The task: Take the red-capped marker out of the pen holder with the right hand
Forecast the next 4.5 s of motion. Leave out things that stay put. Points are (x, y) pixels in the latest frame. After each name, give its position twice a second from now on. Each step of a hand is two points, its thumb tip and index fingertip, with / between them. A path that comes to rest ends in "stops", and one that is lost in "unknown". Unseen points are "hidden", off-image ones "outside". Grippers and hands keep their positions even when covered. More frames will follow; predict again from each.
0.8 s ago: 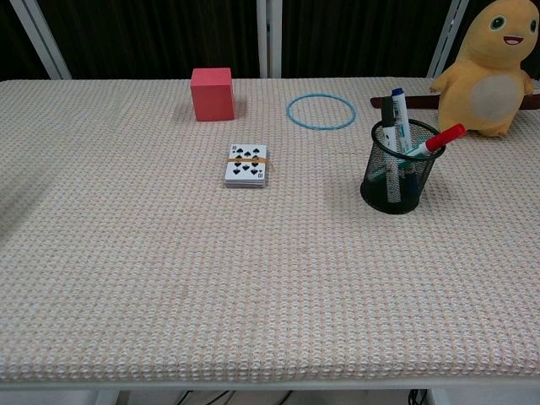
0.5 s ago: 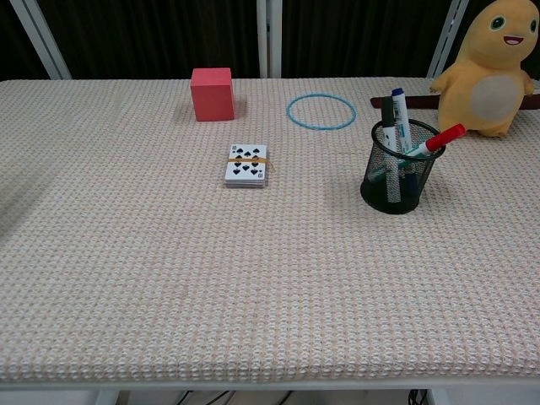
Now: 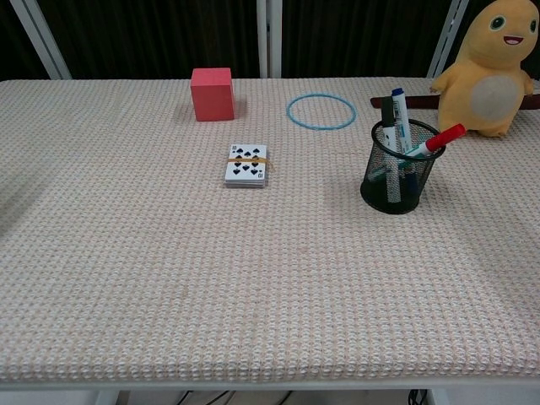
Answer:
red-capped marker: (418, 153) (418, 153) (418, 153) (418, 153) (418, 152) (422, 146) (450, 107) (508, 69) (485, 140) (478, 184)
right robot hand: outside (493, 153)/(470, 68) (455, 153)/(435, 101) (454, 148)/(441, 121) (453, 143)/(444, 123) (455, 134)/(448, 120) (462, 112)/(456, 97) outside (513, 134)/(503, 99) (503, 196)/(472, 84)

